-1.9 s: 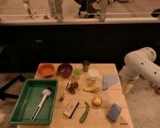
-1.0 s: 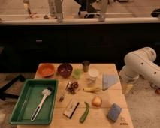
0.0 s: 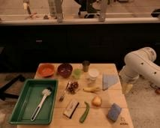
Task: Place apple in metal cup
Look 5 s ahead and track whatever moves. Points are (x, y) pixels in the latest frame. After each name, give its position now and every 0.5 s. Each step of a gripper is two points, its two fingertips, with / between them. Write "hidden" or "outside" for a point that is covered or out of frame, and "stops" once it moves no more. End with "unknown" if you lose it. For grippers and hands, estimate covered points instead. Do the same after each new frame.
robot's right gripper: (124, 94)/(119, 75) (124, 94)/(119, 76) (121, 97)/(115, 78) (117, 99)/(112, 81) (115, 101)/(110, 83) (113, 103)/(107, 85) (113, 103)/(107, 85) (112, 104)/(106, 85) (109, 107)/(103, 88) (104, 110)/(98, 92) (99, 110)/(93, 92)

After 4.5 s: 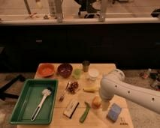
yellow-red apple: (97, 101) (97, 102) (97, 102) (96, 103) (98, 100) (99, 97) (97, 89) (95, 78) (95, 78) (95, 77) (92, 74)
robot's right gripper: (104, 110)/(98, 92) (99, 110)/(93, 92) (98, 110)/(93, 93) (97, 107)/(94, 96) (97, 101)/(96, 100) (97, 97)/(97, 96) (95, 91)/(95, 90) (93, 79)/(93, 78) (93, 78)/(93, 77) (93, 78)/(93, 77) (89, 73)/(89, 72)

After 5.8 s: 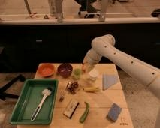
yellow-red apple: (86, 67) (85, 65) (84, 63) (83, 60) (83, 59) (85, 60) stops
robot's right gripper: (85, 67)/(85, 66) (83, 65)/(83, 64) (83, 63)/(82, 62) (82, 60)/(81, 59) (82, 59)/(82, 58) (83, 59)/(83, 58) (84, 60)/(84, 59) (84, 60)/(84, 59) (84, 60)/(84, 59) (84, 61)/(83, 59) (84, 65)/(84, 56)

